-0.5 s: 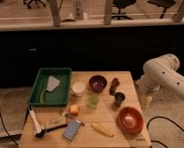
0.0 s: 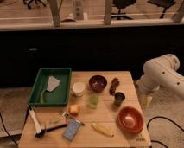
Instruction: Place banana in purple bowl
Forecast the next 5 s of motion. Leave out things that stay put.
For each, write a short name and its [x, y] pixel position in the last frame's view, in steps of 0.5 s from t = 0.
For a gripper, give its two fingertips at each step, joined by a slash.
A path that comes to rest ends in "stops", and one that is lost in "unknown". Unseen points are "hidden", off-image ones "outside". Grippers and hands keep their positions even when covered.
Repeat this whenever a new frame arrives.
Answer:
robot's right gripper: [143, 109]/[138, 86] [143, 109]/[138, 86] [143, 108]/[138, 86] [142, 114]/[138, 93] [142, 119]/[137, 96] [140, 124]/[136, 100] [138, 129]/[133, 104] [134, 133]/[130, 108] [128, 135]/[124, 111] [121, 136]/[118, 111] [118, 135]/[115, 112]

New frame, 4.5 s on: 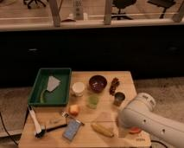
yellow banana: [102, 130] [103, 129] [104, 127] [105, 126] [105, 125] [106, 124] [107, 123] [107, 121] [108, 120] [109, 119] [110, 118]
robot's right gripper: [121, 136]/[118, 111] [118, 135]/[115, 112] [113, 136]/[110, 113] [109, 135]/[107, 113] [107, 135]/[105, 113] [106, 135]/[105, 114] [106, 131]/[105, 118] [106, 124]/[106, 121] [108, 118]/[107, 117] [109, 113]/[109, 112] [110, 108]/[110, 107]

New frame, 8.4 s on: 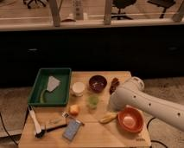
yellow banana: [110, 118] [110, 118] [110, 118] [110, 118] [110, 118] [109, 119] [108, 119] [107, 120] [107, 122] [108, 117] [110, 109]
robot's right gripper: [109, 111]/[109, 109] [109, 116]/[108, 106] [109, 122]/[108, 102] [110, 125]/[108, 105] [110, 127]/[109, 109] [110, 125]/[109, 115] [110, 120]/[110, 119] [107, 122]/[107, 121] [106, 124]/[106, 123] [108, 117]/[108, 116] [109, 110]/[109, 109]

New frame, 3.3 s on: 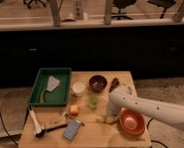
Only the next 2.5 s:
yellow banana: [108, 119] [107, 121] [107, 120] [109, 112] [110, 106] [110, 101]
robot's right gripper: [107, 119]/[107, 118] [107, 126]/[107, 125] [108, 119]/[107, 118] [109, 112]/[108, 111] [110, 107]/[110, 106] [110, 102]/[110, 100]

